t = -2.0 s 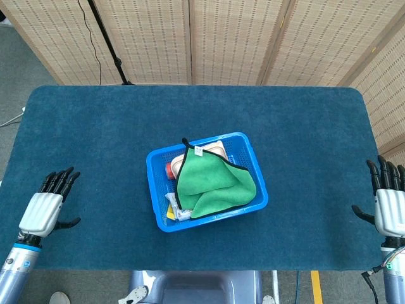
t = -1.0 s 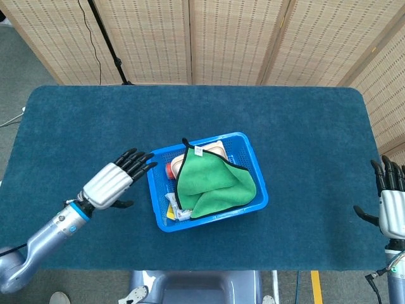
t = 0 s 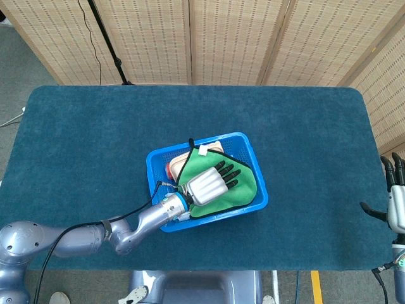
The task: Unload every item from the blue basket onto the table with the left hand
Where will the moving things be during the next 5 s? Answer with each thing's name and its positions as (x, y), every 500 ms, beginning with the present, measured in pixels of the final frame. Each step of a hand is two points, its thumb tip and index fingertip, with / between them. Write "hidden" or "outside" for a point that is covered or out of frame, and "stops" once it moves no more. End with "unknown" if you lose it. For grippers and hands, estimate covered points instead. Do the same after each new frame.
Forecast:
green cloth: (215, 181) (206, 178) (143, 137) (122, 139) (118, 144) stops
beige lunch box: (197, 163) (186, 172) (186, 172) (186, 172) (186, 172) (186, 172) (186, 172) (188, 173) (185, 163) (161, 136) (137, 131)
left robot hand: (221, 198)/(238, 182) (212, 184)/(228, 165) (142, 134)/(153, 114) (123, 139)/(127, 104) (151, 165)/(160, 121) (185, 187)/(198, 144) (189, 193)/(201, 150) (190, 188)/(200, 151) (188, 165)/(195, 146) (162, 137)/(166, 124) (142, 130)/(144, 102)
right robot hand: (360, 203)/(382, 156) (356, 205)/(376, 158) (348, 208)/(364, 161) (340, 212)/(353, 164) (339, 214)/(351, 165) (342, 213)/(354, 165) (342, 212)/(355, 164) (343, 212)/(356, 164) (343, 211)/(357, 163) (342, 212)/(355, 164) (338, 213)/(349, 165)

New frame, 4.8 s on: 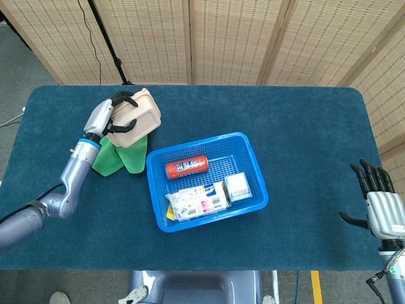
beige lunch box: (133, 118) (143, 151) (143, 151) (143, 151) (143, 151) (143, 151) (143, 151) hidden (143, 151) stops
white wipes pack: (198, 201) (198, 201) (198, 201) (198, 201) (198, 201) (200, 195) (185, 166) (134, 140) (90, 148) (85, 153) (85, 153)
small light blue box: (237, 187) (237, 187) (237, 187) (237, 187) (237, 187) (240, 184) (236, 182) (223, 185) stops
left robot hand: (135, 120)/(138, 106) (151, 144)/(153, 98) (174, 186)/(189, 144) (189, 215)/(210, 176) (194, 219)/(210, 183) (200, 211)/(212, 178) (187, 180)/(195, 150) (136, 150)/(137, 122) (104, 156)/(102, 123) (141, 178)/(147, 131) (192, 198)/(218, 162)
right robot hand: (339, 213)/(351, 165) (337, 213)/(346, 166) (338, 213)/(349, 166) (338, 213)/(349, 165) (336, 214)/(346, 166) (335, 214)/(345, 166) (334, 215)/(343, 167) (331, 216)/(339, 168) (330, 217)/(338, 169) (333, 217)/(342, 168) (338, 215)/(350, 166)

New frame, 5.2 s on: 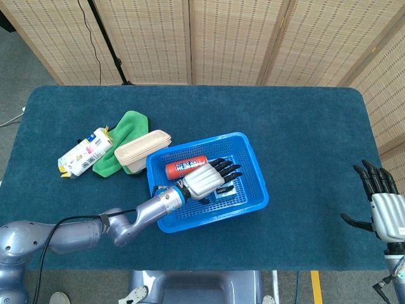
small light blue box: (223, 185) (223, 185) (215, 177) (169, 175) (125, 189) (130, 193) stops
red drink can: (187, 167) (187, 167) (187, 167) (187, 167) (187, 167) (187, 167) (187, 167) (187, 173) (187, 193) (189, 202) (190, 201)
left robot hand: (209, 202)/(242, 174) (213, 200)/(244, 172) (208, 189)/(229, 168) (160, 188)/(179, 163) (127, 202)/(144, 173) (162, 203)/(179, 169) (189, 199)/(204, 164) (198, 198)/(210, 165) (199, 212)/(214, 178) (184, 212)/(202, 181) (180, 210)/(201, 183)

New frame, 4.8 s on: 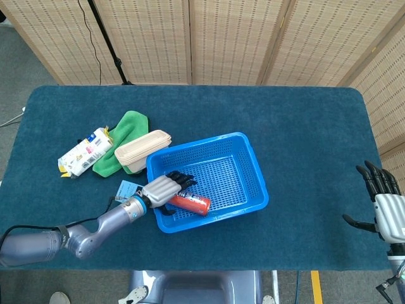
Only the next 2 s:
red drink can: (189, 202) (192, 199) (190, 167) (134, 175) (89, 181)
left robot hand: (175, 212)/(197, 183) (188, 208)/(206, 183) (188, 178)/(199, 156) (132, 185)/(140, 162) (88, 191)/(92, 167)
right robot hand: (343, 215)/(356, 166) (342, 216)/(354, 167) (342, 217)/(355, 167) (336, 221)/(347, 171) (332, 225)/(340, 175)

